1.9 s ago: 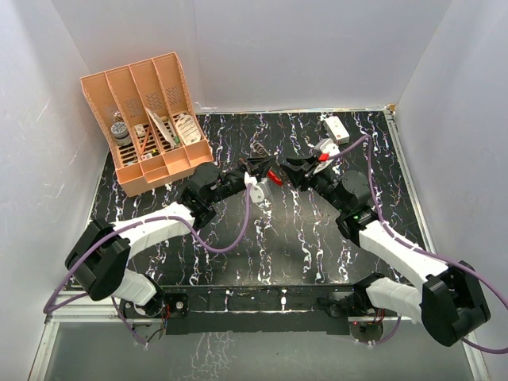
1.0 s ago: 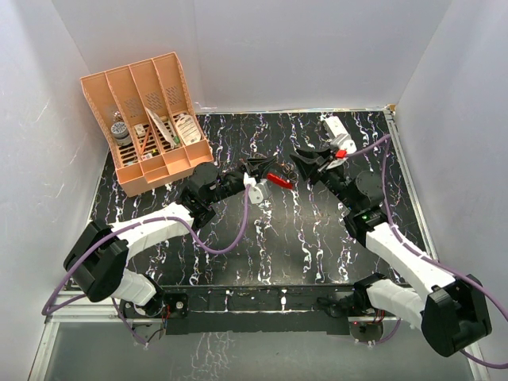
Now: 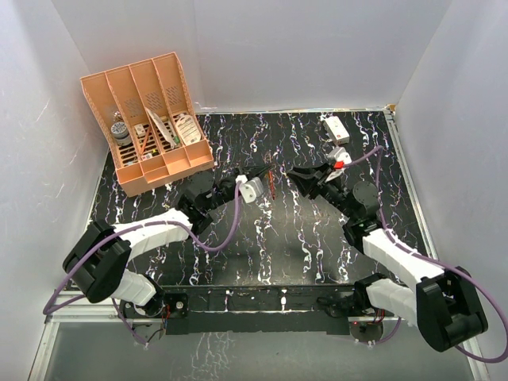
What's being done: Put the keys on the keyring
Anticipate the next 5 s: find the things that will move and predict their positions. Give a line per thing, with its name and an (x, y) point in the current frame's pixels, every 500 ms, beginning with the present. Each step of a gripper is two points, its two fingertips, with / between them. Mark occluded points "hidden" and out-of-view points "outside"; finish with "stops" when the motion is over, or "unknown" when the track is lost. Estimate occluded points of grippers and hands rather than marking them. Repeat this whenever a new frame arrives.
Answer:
robot's right gripper: (289, 171)/(293, 167) (289, 174)/(293, 170) (283, 177)/(285, 174) (275, 173)/(277, 171) (270, 174)/(272, 172) (269, 173)/(270, 171) (268, 171)/(268, 171) (267, 170)/(268, 169) (272, 171)/(272, 171) (273, 170)/(274, 170) (274, 171)/(278, 167)

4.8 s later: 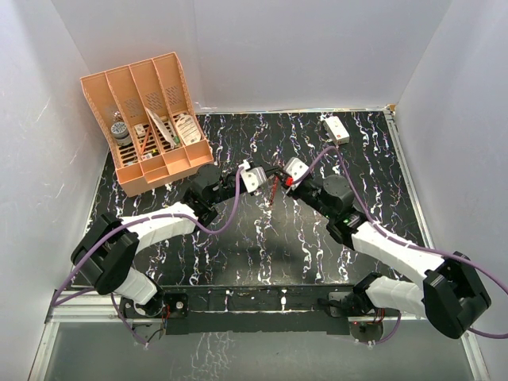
robot's right gripper: (273, 172)/(276, 169) (280, 167)/(284, 163) (295, 161)/(299, 159) (295, 161)/(301, 156) (287, 168)/(292, 163) (285, 167)/(287, 162) (277, 169)/(279, 166) (275, 166)/(277, 163) (272, 166)/(273, 164) stops

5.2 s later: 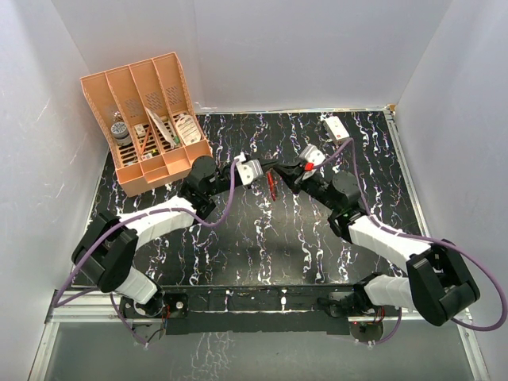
keyring with red tag and keys: (271, 181) (273, 181) (275, 182) (275, 182) (265, 185) (256, 188) (258, 188) (263, 181) (264, 178) stops
robot's left gripper: (277, 159)/(278, 161) (278, 159)/(279, 160) (278, 160)/(278, 161) (279, 160)/(279, 161) (284, 152)/(284, 153) (283, 151)/(284, 152) (263, 146)/(268, 155) (242, 148)/(262, 174) (248, 164)/(262, 186) (256, 173)/(262, 184) (256, 163)/(264, 176)
robot's right gripper: (273, 166)/(273, 166) (273, 165)/(273, 165) (272, 166)/(272, 166) (272, 168)/(272, 167) (259, 185)/(259, 185) (259, 185)/(259, 185) (262, 182)/(262, 182) (266, 177)/(266, 176) (265, 169)/(265, 168) stops

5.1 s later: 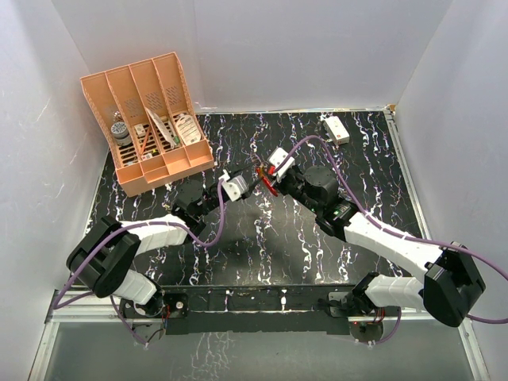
robot's left gripper: (256, 163)/(264, 175) (257, 162)/(262, 170) (260, 161)/(263, 166) (262, 164)/(263, 167) (262, 165)/(263, 167) (262, 163)/(262, 165) (260, 160)/(261, 162) (262, 160)/(262, 161) (264, 159)/(265, 161) stops
robot's right gripper: (266, 167)/(266, 166) (266, 167)/(266, 166) (266, 167)/(266, 167) (266, 167)/(266, 167) (266, 167)/(266, 167) (266, 166)/(268, 164) (276, 160)/(279, 158) (287, 162)/(291, 158) (278, 167)/(282, 163) (274, 167)/(277, 163) (277, 167)/(283, 163)

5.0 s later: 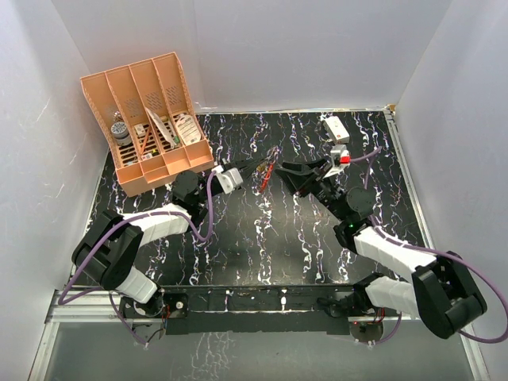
robot's right gripper: (276, 168)/(282, 163) (260, 177)/(268, 172) (265, 170)/(276, 166) (280, 161)/(293, 155) (285, 160)/(297, 154) (275, 170)/(284, 162) (271, 170)/(277, 164) (269, 169)/(273, 165) stops

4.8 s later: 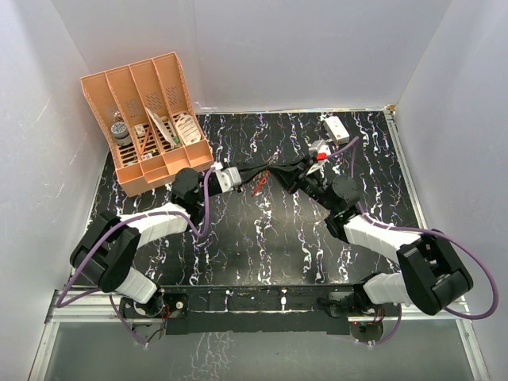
robot's right gripper: (268, 166)/(269, 165) (271, 166)/(272, 165) (272, 167)/(273, 166) (273, 165)/(274, 164) (272, 168)/(276, 162) (277, 162)/(282, 158) (276, 163)/(280, 161) (274, 162)/(277, 160) (274, 162)/(277, 160) (274, 166)/(278, 165) (269, 172)/(272, 170)

